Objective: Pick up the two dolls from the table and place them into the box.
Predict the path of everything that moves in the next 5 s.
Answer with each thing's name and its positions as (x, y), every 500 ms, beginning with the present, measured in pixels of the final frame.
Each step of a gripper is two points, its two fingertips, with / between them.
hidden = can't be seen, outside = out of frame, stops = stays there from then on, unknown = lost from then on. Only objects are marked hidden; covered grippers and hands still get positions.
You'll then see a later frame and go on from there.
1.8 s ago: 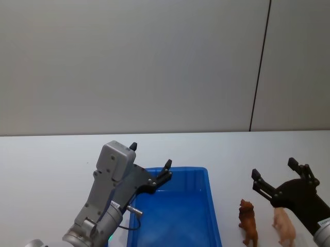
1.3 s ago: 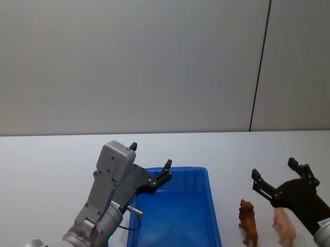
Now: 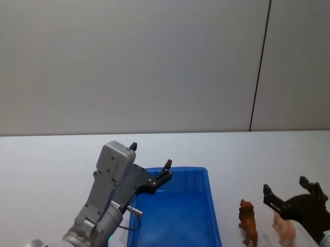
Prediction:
pink toy pig: (284, 225) (284, 225) (284, 225) (285, 224) (285, 217) (281, 204) (259, 187) (220, 185) (190, 201) (189, 235) (189, 235)
robot's right gripper: (265, 188)/(299, 179) (267, 206)/(300, 199) (268, 219)/(301, 212) (272, 223)/(294, 218) (277, 220)/(289, 217) (274, 203)/(286, 200) (250, 188)/(262, 184) (210, 188)/(220, 181) (179, 197)/(191, 188) (173, 202)/(197, 185) (195, 198)/(224, 181)

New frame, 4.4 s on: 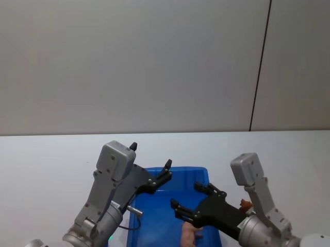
brown toy lion: (248, 223) (248, 223) (248, 223) (248, 223) (248, 223) (248, 223) (246, 222) (249, 213) (242, 193) (211, 183) (180, 213)
robot's right gripper: (172, 202)/(193, 186) (190, 199)/(218, 182) (216, 193)/(248, 179) (240, 198)/(273, 187) (241, 212)/(273, 202) (232, 223)/(263, 214) (234, 229)/(252, 224) (242, 220)/(254, 217) (236, 200)/(247, 196) (206, 190)/(216, 185) (184, 192)/(200, 183)

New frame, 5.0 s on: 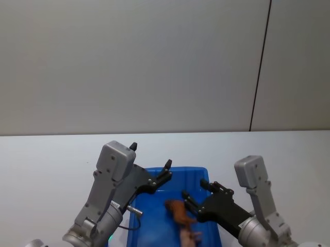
robot's left gripper: (134, 145)/(167, 161) (134, 145)/(167, 161) (134, 145)/(167, 161) (134, 145)/(167, 161) (130, 146)/(163, 162) (108, 158)/(141, 171) (86, 176)/(120, 187) (76, 197)/(110, 206) (73, 214)/(107, 223) (76, 223)/(109, 232) (85, 231)/(108, 237)
robot's right gripper: (184, 192)/(200, 183) (181, 191)/(209, 176) (210, 186)/(241, 174) (233, 188)/(266, 179) (240, 189)/(274, 181) (242, 189)/(276, 181) stops

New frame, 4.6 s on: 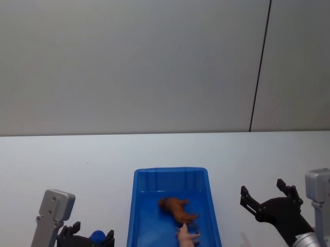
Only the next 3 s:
rounded blue toy: (97, 242) (100, 235) (103, 228) (106, 222) (122, 195) (144, 192) (159, 240)
robot's left gripper: (78, 224)/(110, 233) (87, 232)/(107, 237) (94, 233)/(103, 235) (101, 214)/(107, 215) (117, 185)/(122, 187) (141, 165)/(152, 172) (161, 154)/(184, 172)

